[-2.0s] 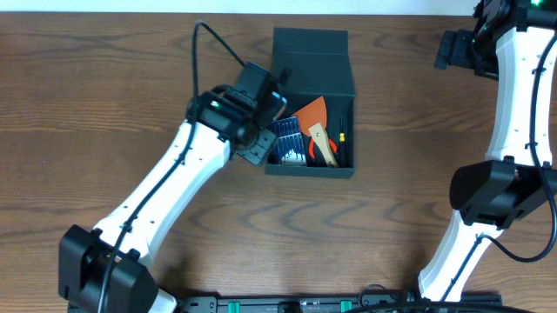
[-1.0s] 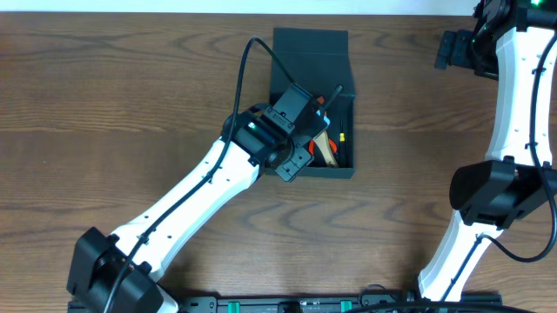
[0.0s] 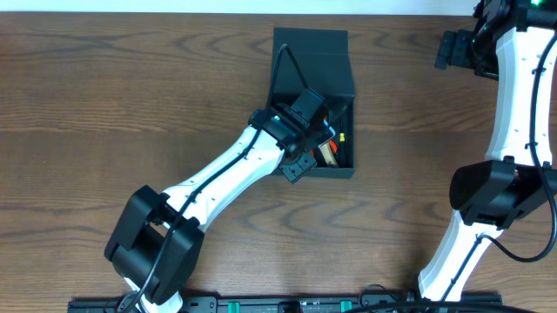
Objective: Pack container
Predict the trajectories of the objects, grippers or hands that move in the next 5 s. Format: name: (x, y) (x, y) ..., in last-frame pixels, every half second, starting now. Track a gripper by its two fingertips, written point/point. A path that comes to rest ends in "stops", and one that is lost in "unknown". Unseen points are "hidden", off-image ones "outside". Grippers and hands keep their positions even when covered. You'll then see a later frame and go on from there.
small hammer with black and orange handle: (319, 134) (313, 127) (307, 122) (308, 124) (308, 125) (309, 126) (311, 127) (311, 129) (310, 132) stops
left gripper: (307, 139)/(312, 143) (301, 134)/(306, 138) (296, 130)/(301, 134) (297, 131)/(302, 135) (298, 131)/(303, 136) (299, 132)/(304, 136) (300, 133)/(306, 137) (299, 126)/(308, 132) (298, 115)/(311, 124) (302, 98)/(319, 108) (305, 97)/(323, 106)

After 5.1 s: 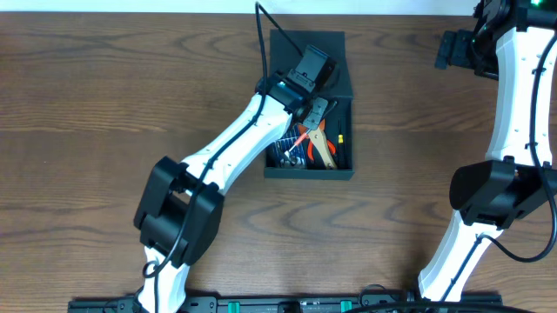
left gripper: (305, 97)/(324, 107) (312, 104)/(327, 113) (319, 114)/(332, 122) (322, 111)/(334, 118) (323, 106)/(336, 112) (315, 101)/(330, 107) (317, 106)/(330, 113) (299, 97)/(324, 104) (269, 78)/(313, 85) (238, 59)/(301, 66) (187, 63)/(248, 66)
right gripper: (440, 57)/(500, 68) (440, 57)/(500, 68) (440, 57)/(500, 68) (440, 57)/(500, 68) (440, 57)/(500, 68) (440, 57)/(500, 68) (440, 57)/(500, 68) (440, 57)/(500, 68) (440, 57)/(500, 68) (440, 57)/(500, 68) (433, 56)/(487, 66)

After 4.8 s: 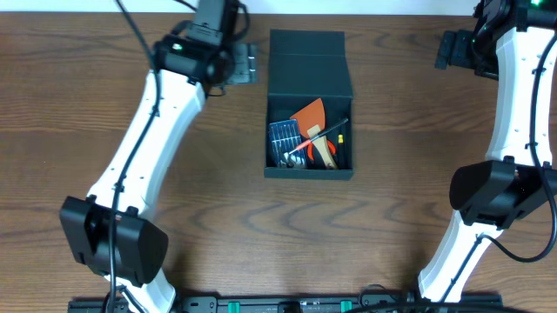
left gripper: (184, 61)/(254, 64) (191, 68)/(236, 71) (198, 74)/(220, 77) (223, 77)/(231, 81) (241, 76)/(241, 80) (249, 71)/(249, 74) (254, 68)/(254, 70) (255, 75)/(255, 78) (257, 84)/(257, 86) (263, 88)/(263, 90) (268, 86)/(268, 88)
right gripper: (440, 57)/(500, 68) (420, 55)/(463, 62) (400, 54)/(426, 58) (374, 82)/(385, 86) (365, 96)/(367, 100) (374, 94)/(375, 98) (371, 96)/(372, 99) (365, 89)/(365, 92) (360, 86)/(360, 89) (354, 88)/(355, 91) (350, 86)/(351, 89)

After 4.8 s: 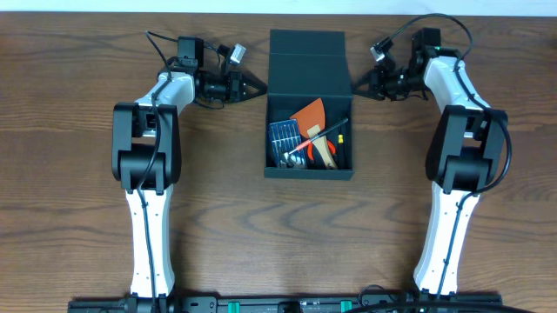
dark box with hinged lid: (309, 105) (308, 105) (308, 103) (308, 101) (307, 90) (307, 89) (306, 94) (306, 106) stops
left gripper: (267, 88)/(267, 90) (268, 83)/(268, 86) (269, 79)/(269, 82) (269, 78)/(269, 81) (268, 75)/(268, 77) (265, 75)/(265, 78) (266, 77)/(266, 80) (274, 81)/(274, 84) (253, 83)/(253, 87) (240, 93)/(239, 97) (253, 93)/(252, 96)
right gripper: (351, 87)/(352, 90) (350, 85)/(350, 88) (347, 82)/(347, 84) (346, 79)/(346, 82) (346, 65)/(346, 68) (346, 61)/(346, 64) (346, 60)/(346, 63) (344, 64)/(344, 67) (357, 72)/(358, 75) (370, 78)/(372, 82) (363, 91)/(364, 95)

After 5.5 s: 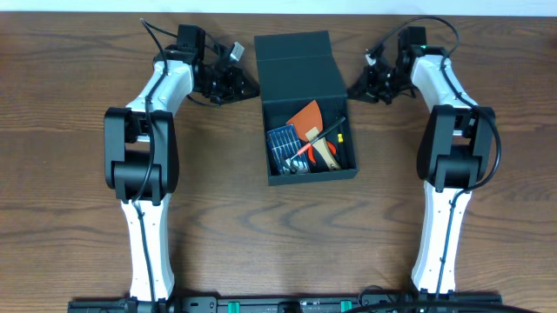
dark box with hinged lid: (305, 109) (305, 108) (305, 105) (302, 89) (300, 88) (304, 89) (308, 94) (314, 130) (312, 139) stops
left gripper: (262, 90)/(262, 93) (265, 95)/(264, 98) (265, 83)/(265, 86) (265, 77)/(265, 81) (263, 70)/(263, 74) (264, 66)/(264, 69) (269, 63)/(269, 66) (283, 80)/(282, 83) (278, 84)/(278, 87) (276, 101)/(277, 104) (289, 126)/(292, 127)
right gripper: (346, 93)/(347, 96) (340, 87)/(341, 90) (340, 81)/(341, 84) (336, 62)/(337, 65) (334, 57)/(335, 61) (335, 58)/(336, 62) (341, 60)/(341, 64) (336, 69)/(337, 72) (339, 62)/(339, 65) (351, 54)/(352, 57) (360, 60)/(361, 63)

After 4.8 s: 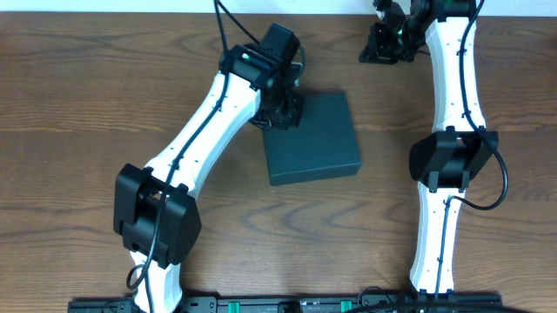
left gripper: (289, 122)/(292, 123) (289, 131)/(292, 133) (273, 116)/(281, 118) (245, 100)/(265, 103) (214, 86)/(259, 90) (207, 83)/(258, 87) stops
right gripper: (359, 58)/(360, 62) (361, 63)/(363, 66) (356, 65)/(366, 67) (350, 67)/(374, 67) (344, 66)/(395, 62) (343, 66)/(399, 61) (348, 54)/(407, 49) (410, 30)/(481, 34) (469, 20)/(552, 30) (462, 69)/(546, 69) (458, 98)/(543, 93)

